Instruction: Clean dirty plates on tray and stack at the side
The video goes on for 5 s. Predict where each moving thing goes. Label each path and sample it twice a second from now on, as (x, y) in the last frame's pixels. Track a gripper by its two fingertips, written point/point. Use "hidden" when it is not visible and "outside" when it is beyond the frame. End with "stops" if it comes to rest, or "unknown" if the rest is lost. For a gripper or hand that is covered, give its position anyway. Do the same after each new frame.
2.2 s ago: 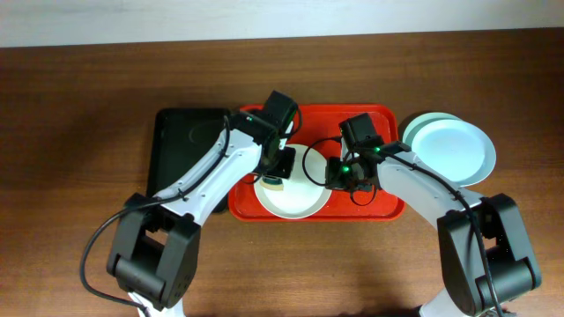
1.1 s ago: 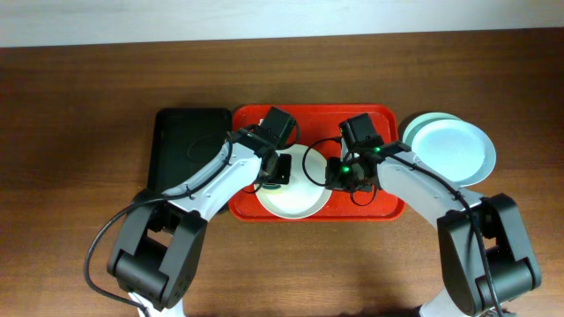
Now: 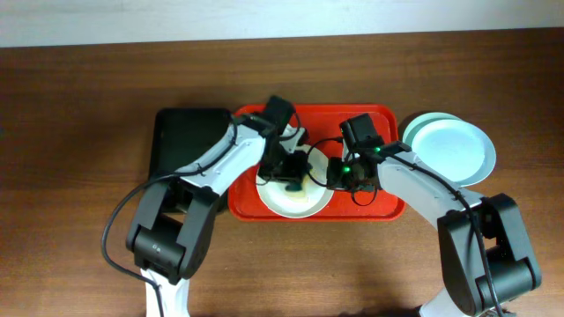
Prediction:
white plate: (295, 180) (294, 180) (295, 180) (295, 180) (295, 180) (295, 180) (295, 180) (295, 180) (295, 181) (290, 174) (271, 142)
green and yellow sponge: (295, 179) (273, 166) (275, 173) (251, 163) (226, 152) (189, 152) (187, 158) (185, 164) stops
robot's left gripper: (302, 182)/(302, 182) (275, 163)/(275, 163) (276, 173)/(276, 173) (304, 183)/(304, 183) (232, 146)/(232, 146) (187, 158)/(187, 158) (173, 166)/(199, 163) (97, 124)/(141, 104) stops
robot's right gripper: (334, 182)/(334, 182) (333, 182)/(334, 182) (334, 182)/(334, 182) (333, 182)/(334, 182) (331, 182)/(336, 183) (330, 182)/(338, 183) (330, 182)/(338, 183) (327, 181)/(340, 183) (333, 184)/(333, 184) (329, 183)/(329, 183) (315, 145)/(315, 145)

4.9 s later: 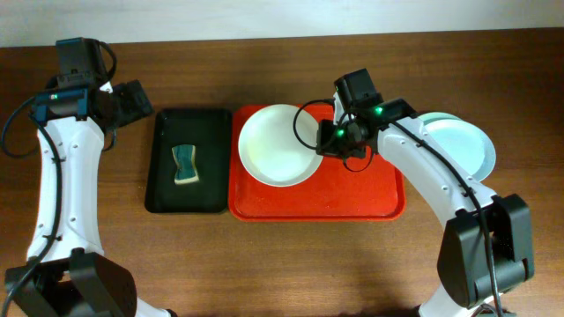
white plate: (280, 145) (239, 134) (212, 122) (191, 100) (187, 87) (183, 74) (196, 83) (248, 89) (316, 88) (410, 112) (461, 139)
robot's right gripper: (320, 148)/(320, 149) (273, 132)/(273, 132) (253, 119)/(253, 119) (233, 85)/(233, 85) (219, 60)/(219, 60) (222, 59)/(222, 59) (229, 71)/(229, 71) (292, 86)/(292, 86) (346, 99)/(346, 99) (449, 145)/(449, 145) (506, 171)/(506, 171)

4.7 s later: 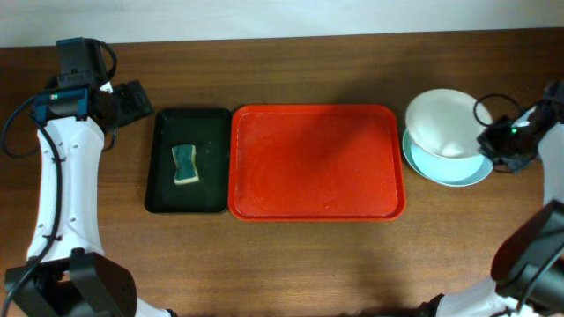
white plate: (449, 123) (469, 149) (452, 151) (444, 146) (439, 144) stops
robot's right gripper: (481, 151)/(481, 151) (505, 171)/(505, 171) (485, 170)/(488, 172) (463, 156)/(493, 178) (394, 143)/(428, 149) (379, 145)/(414, 147) (379, 145)/(414, 147) (380, 133)/(418, 130) (433, 134)/(495, 123) (475, 243)/(559, 233) (451, 276)/(525, 262)

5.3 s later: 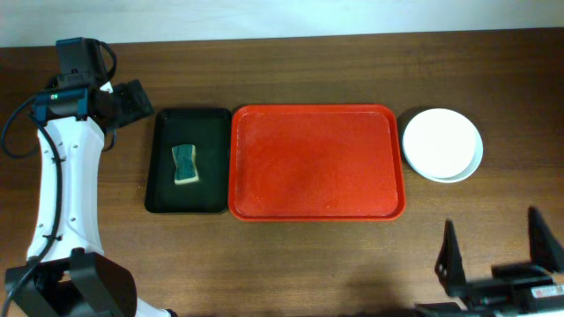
robot's left gripper: (96, 124)/(140, 105) (96, 124)/(140, 105) (96, 124)/(140, 105) (96, 124)/(140, 105) (96, 124)/(140, 105) (96, 124)/(140, 105) (54, 115)/(109, 88) (36, 155)/(96, 125) (100, 242)/(151, 221) (94, 202)/(144, 188) (110, 195)/(157, 185)
robot's right gripper: (450, 217)/(527, 205) (414, 182)/(473, 172) (401, 186)/(449, 181) (401, 190)/(447, 190) stops

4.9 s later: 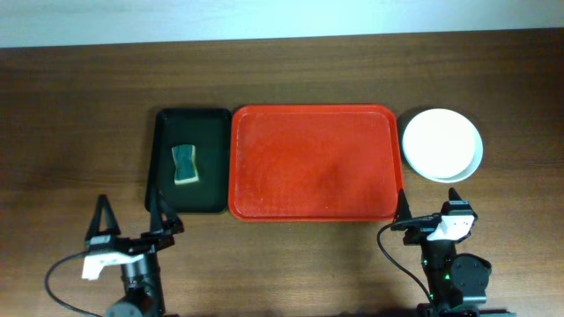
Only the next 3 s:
robot's left gripper: (104, 195)/(153, 185) (130, 206)/(176, 197) stops

